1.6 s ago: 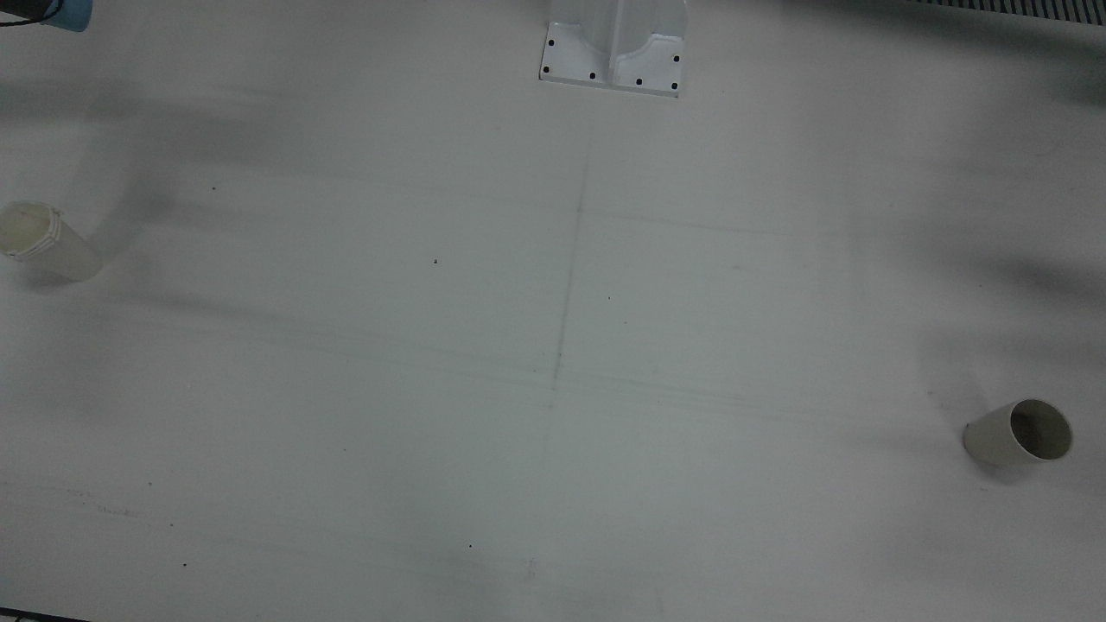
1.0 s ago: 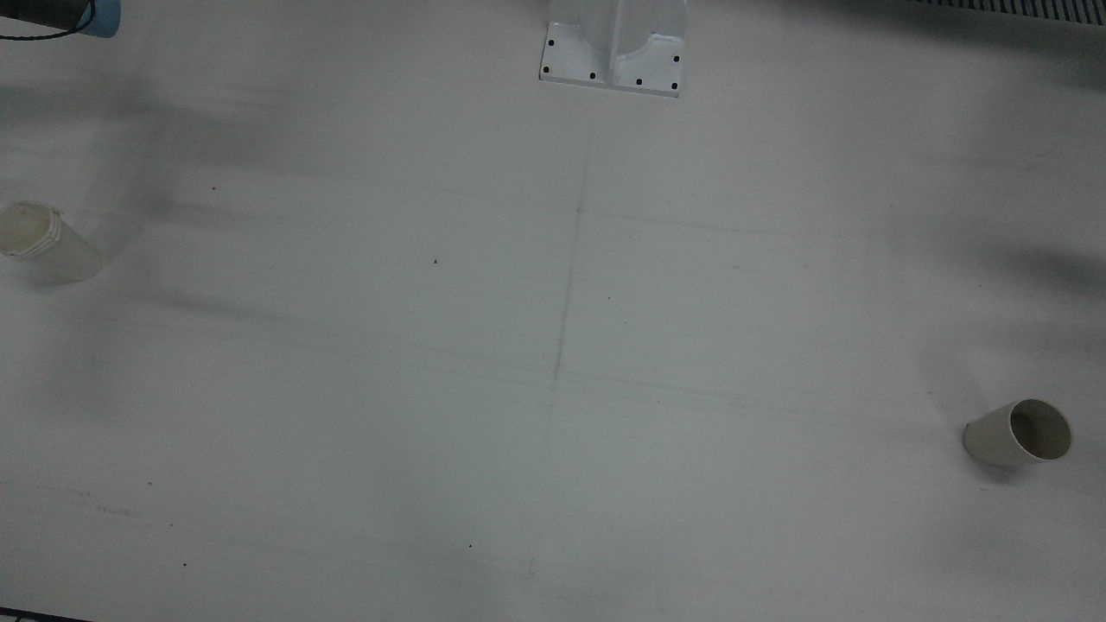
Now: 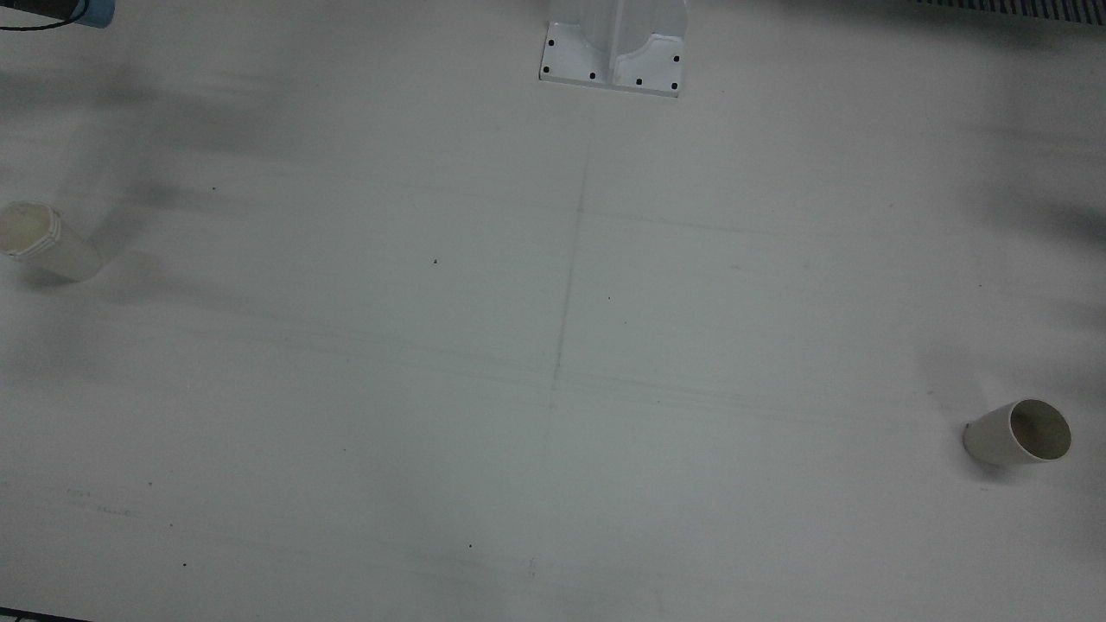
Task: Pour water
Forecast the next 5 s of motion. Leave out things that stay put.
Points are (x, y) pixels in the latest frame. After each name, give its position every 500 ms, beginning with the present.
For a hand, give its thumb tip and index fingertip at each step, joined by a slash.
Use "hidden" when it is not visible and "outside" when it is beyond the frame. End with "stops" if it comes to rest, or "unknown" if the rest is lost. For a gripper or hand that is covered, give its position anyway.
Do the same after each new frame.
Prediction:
right robot hand: outside outside outside (1093, 331)/(1104, 512) (1082, 361)/(1104, 541) (1069, 366)/(1104, 546) (1054, 359)/(1104, 539) (1040, 353)/(1103, 531) (1021, 358)/(1080, 526) (1003, 362)/(1057, 521) (988, 366)/(1035, 514)

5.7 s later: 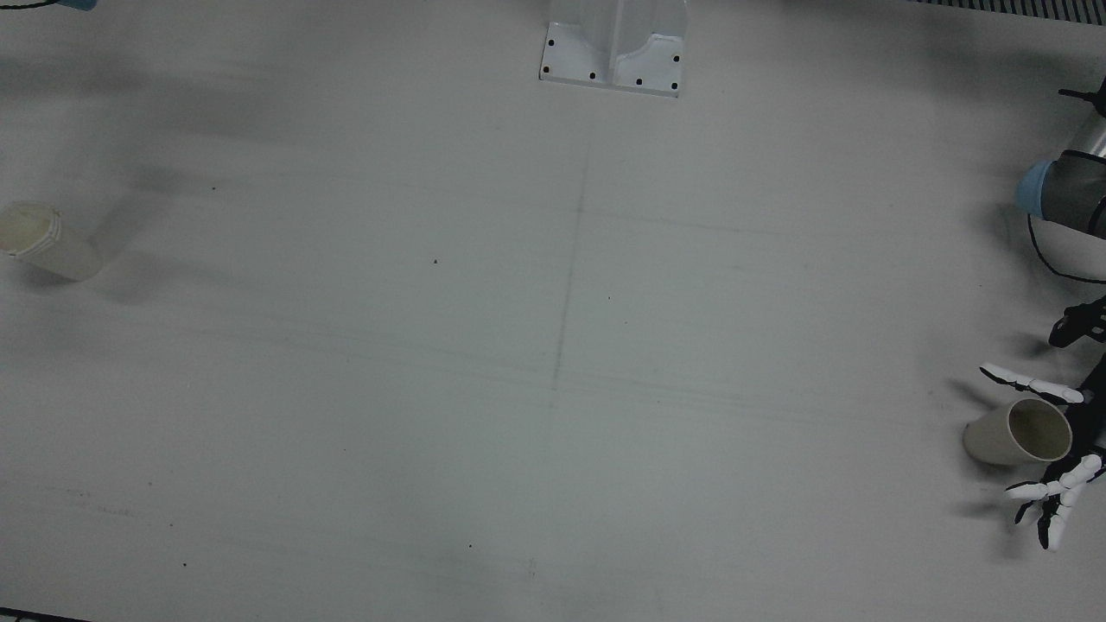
beige open cup: (1018, 434) (1019, 426) (1024, 423) (1029, 421) (1036, 413) (1045, 401) (1054, 390) (1064, 381) (1071, 375) stops
right robot hand: (982, 366)/(1007, 492) (985, 362)/(1007, 449) (986, 372)/(1013, 442) (986, 385)/(1019, 441) (992, 384)/(1027, 433) (1002, 371)/(1037, 419) (1013, 361)/(1048, 407) (1025, 355)/(1061, 400) (1034, 351)/(1070, 394) stops

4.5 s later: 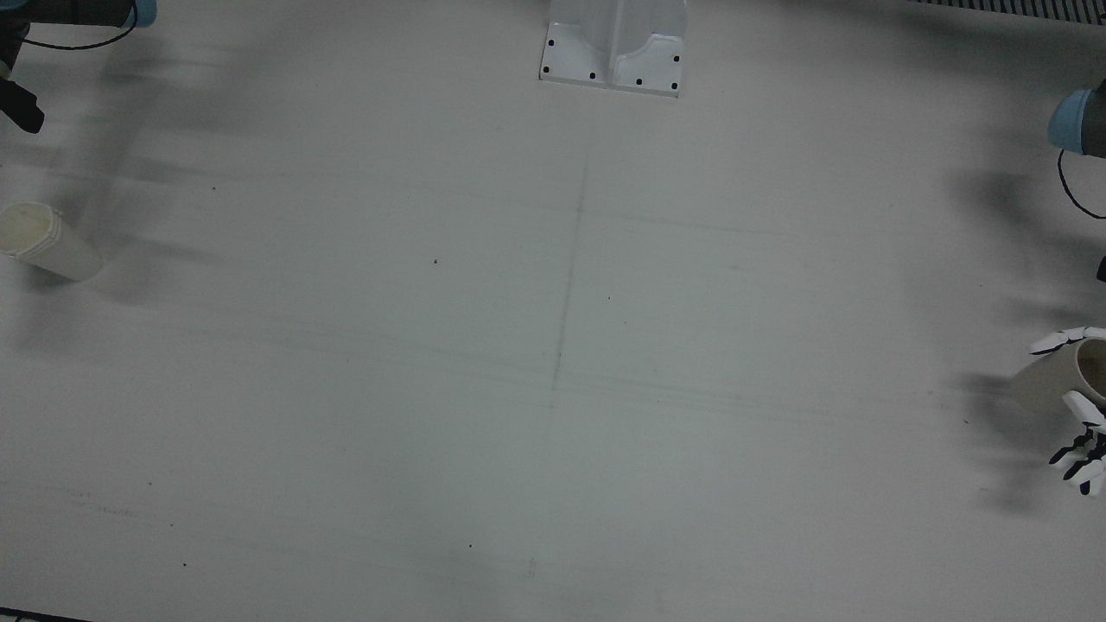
beige open cup: (1068, 375) (1072, 371) (1076, 367) (1081, 364) (1087, 361) (1092, 358) (1092, 358) (1092, 358) (1092, 358) (1092, 358) (1068, 359)
left robot hand: outside outside (34, 174)/(0, 289) (68, 184)/(0, 295) (90, 193)/(0, 297) (102, 202)/(0, 297) (101, 203)/(0, 292) (95, 197)/(16, 274) (90, 194)/(27, 256) (88, 195)/(31, 242) (76, 196)/(28, 233)
right robot hand: (1030, 351)/(1066, 394) (1034, 347)/(1071, 391) (1038, 343)/(1076, 388) (1043, 340)/(1081, 384) (1049, 336)/(1087, 379) (1054, 332)/(1092, 373) (1054, 333)/(1092, 374) (1054, 333)/(1092, 375) (1054, 333)/(1092, 375) (1054, 333)/(1091, 376) (1031, 333)/(1062, 376)

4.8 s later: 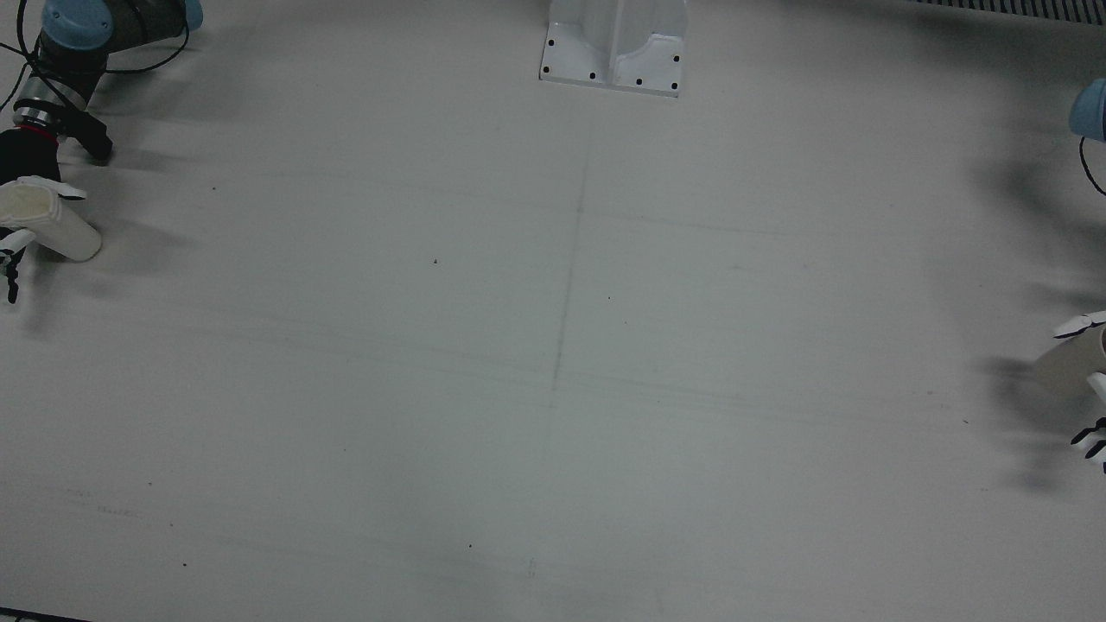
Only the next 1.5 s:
beige open cup: (1092, 358) (1031, 361) (969, 363) (909, 366)
translucent white plastic cup: (48, 221) (32, 223) (16, 225) (0, 226)
left robot hand: (86, 195)/(33, 233) (61, 198)/(22, 233) (36, 201)/(11, 233) (12, 204)/(0, 233)
right robot hand: (1054, 333)/(1090, 377) (996, 332)/(1021, 376) (938, 331)/(951, 374) (881, 330)/(883, 373)

